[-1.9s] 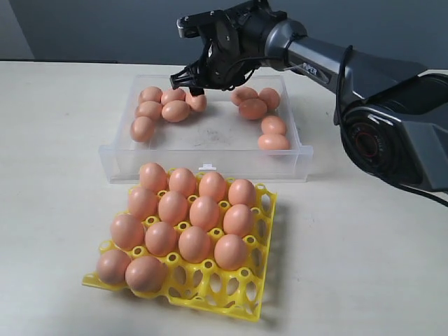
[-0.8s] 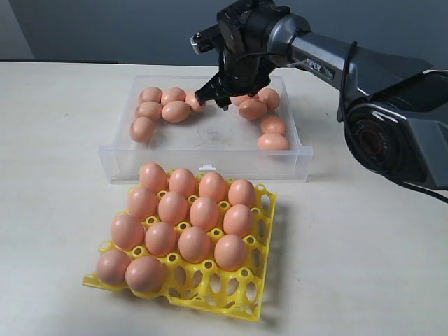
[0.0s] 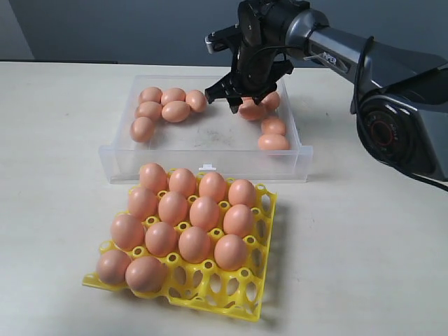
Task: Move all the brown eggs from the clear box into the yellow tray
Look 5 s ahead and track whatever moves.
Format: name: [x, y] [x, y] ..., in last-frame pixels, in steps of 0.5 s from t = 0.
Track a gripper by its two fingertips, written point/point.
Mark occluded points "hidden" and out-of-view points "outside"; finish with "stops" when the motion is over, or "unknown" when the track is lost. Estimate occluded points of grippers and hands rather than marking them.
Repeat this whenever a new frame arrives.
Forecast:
brown egg: [253, 109] [251, 112] [244, 115] [189, 45] [163, 48] [160, 124] [155, 203] [165, 234] [182, 266] [183, 269] [178, 269]
robot's right gripper: [232, 110]/[255, 101] [235, 125]/[259, 114] [229, 120]/[251, 111] [172, 64]/[199, 59] [133, 23]/[171, 14] [137, 159]/[175, 136] [121, 219]/[159, 192] [143, 245]/[180, 224] [158, 283]/[193, 260] [159, 283]/[194, 262] [161, 282]/[197, 265]

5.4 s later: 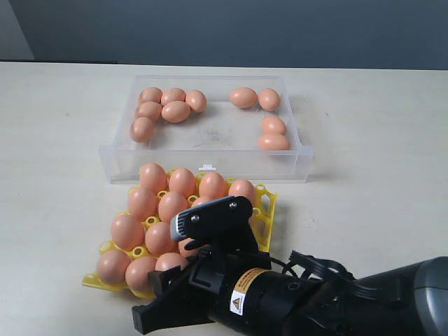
brown egg: [173, 269] hidden hidden hidden [181, 281] stops
brown egg: [273, 126] [273, 126] [273, 126] [273, 126] [273, 126] [273, 128] [274, 131] [281, 136] [264, 117] hidden hidden
clear plastic box: [206, 128] [206, 128] [206, 128] [206, 128] [206, 128] [207, 128] [208, 129] [220, 129] [227, 129] stops
brown egg: [273, 143] [273, 143] [273, 143] [273, 143] [273, 143] [273, 144] [274, 146] [285, 153] [290, 156] [292, 148] [285, 130]
brown egg: [142, 129] [142, 129] [142, 129] [142, 129] [142, 129] [143, 129] [144, 129] [162, 127] [182, 127] [198, 125] [207, 121]
robot's right gripper: [148, 280]/[185, 263] [144, 289]/[193, 266] [144, 266]/[194, 243] [200, 164]/[201, 164] [218, 65]/[246, 60] [248, 121]/[270, 111] [253, 135]/[275, 123] [264, 145]/[284, 132] [253, 128]/[273, 118] [203, 54]/[228, 50] [182, 131]/[217, 114]

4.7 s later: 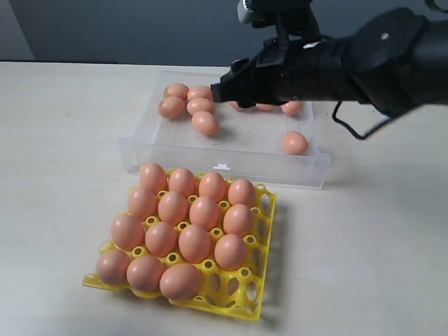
brown egg: hidden [220, 192] [221, 216] [212, 251] [220, 270] [219, 271] [216, 277] [223, 284] hidden hidden hidden
brown egg: [295, 143] [279, 121] [275, 113] stops
robot's right gripper: [220, 80]/[248, 72] [171, 177]/[210, 160] [186, 234]/[219, 216] [181, 265]/[212, 247] [193, 280]/[224, 264] [193, 282]/[224, 267] [187, 283]/[226, 265] [198, 251]/[217, 244] [157, 289]/[157, 289] [161, 308]/[161, 308] [162, 300]/[162, 300]

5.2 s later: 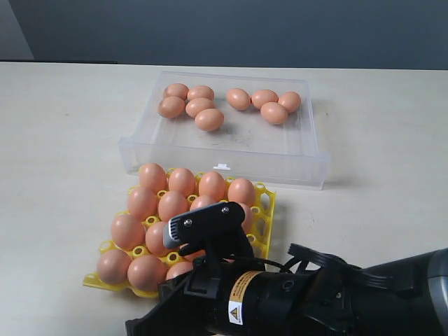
robot's right gripper: [161, 293]/[161, 293] [131, 271]/[131, 271] [124, 283]/[124, 283] [127, 283]/[127, 283] [139, 278]/[139, 278] [137, 277]/[138, 277] [111, 254]/[111, 254] [143, 212]/[143, 212] [170, 181]/[170, 181] [205, 145]/[205, 145] [136, 247]/[136, 247]

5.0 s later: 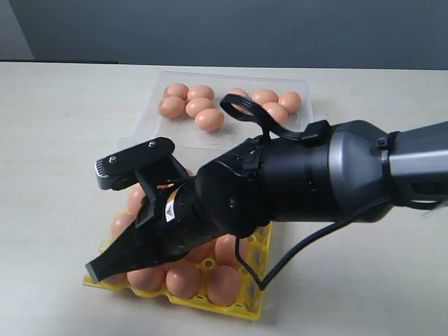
robot's right gripper: [136, 247]/[136, 247] [120, 263]/[120, 263] [121, 268]/[121, 268] [130, 275]/[130, 275] [115, 247]/[115, 247] [139, 171]/[139, 171] [136, 157]/[136, 157] [178, 124]/[178, 124] [248, 102]/[248, 102] [325, 20]/[325, 20] outside

